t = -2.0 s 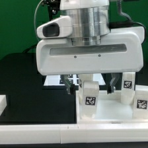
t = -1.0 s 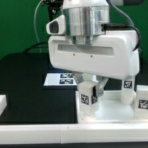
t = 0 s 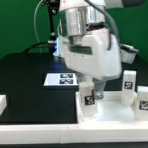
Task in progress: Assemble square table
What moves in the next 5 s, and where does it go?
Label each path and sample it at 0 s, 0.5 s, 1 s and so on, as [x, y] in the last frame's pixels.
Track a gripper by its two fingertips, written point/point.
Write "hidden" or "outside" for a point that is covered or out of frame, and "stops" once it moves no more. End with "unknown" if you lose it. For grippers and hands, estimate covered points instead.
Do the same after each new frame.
gripper: [85, 92]/[95, 97] [78, 92]/[104, 96] [75, 93]/[107, 93] [84, 93]/[96, 94] [90, 92]/[97, 95] [97, 92]/[99, 97] [85, 90]/[104, 96] [77, 92]/[106, 95] [80, 92]/[100, 94] [86, 92]/[93, 95] [88, 91]/[89, 95]

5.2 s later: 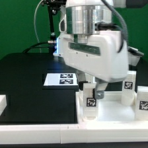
white table leg: [91, 102] [91, 102] [91, 102] [90, 102] [90, 102] [91, 102] [90, 102] [90, 102] [87, 102] [86, 102] [88, 103]
gripper: [86, 91]/[92, 96] [78, 91]/[104, 97] [75, 92]/[106, 94] [84, 93]/[97, 95] [88, 93]/[93, 97] [93, 92]/[94, 98] [86, 92]/[103, 100] [71, 95]/[100, 98] [72, 95]/[96, 98] [84, 95]/[93, 98] [88, 97]/[89, 102]

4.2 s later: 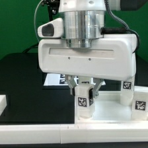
white table leg: [85, 102] [87, 102] [88, 103] [90, 103] [90, 103] [90, 103] [91, 103] [91, 104] [90, 104] stops
gripper: [78, 96]/[91, 97] [84, 95]/[91, 99] [91, 97]/[90, 102] [87, 95]/[95, 103] [85, 95]/[105, 102] [80, 94]/[105, 98] [85, 95]/[95, 98] [92, 94]/[92, 99] [87, 93]/[98, 101] [81, 94]/[103, 101] [75, 95]/[103, 99]

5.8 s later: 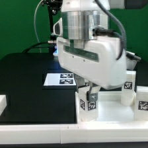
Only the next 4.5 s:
gripper: [83, 95]/[90, 99] [91, 95]/[89, 99] [89, 92]/[92, 100] [87, 92]/[103, 101] [73, 96]/[102, 100] [81, 97]/[93, 100] [84, 95]/[90, 100] [90, 96]/[87, 101] [90, 96]/[86, 101] [93, 80]/[86, 89]

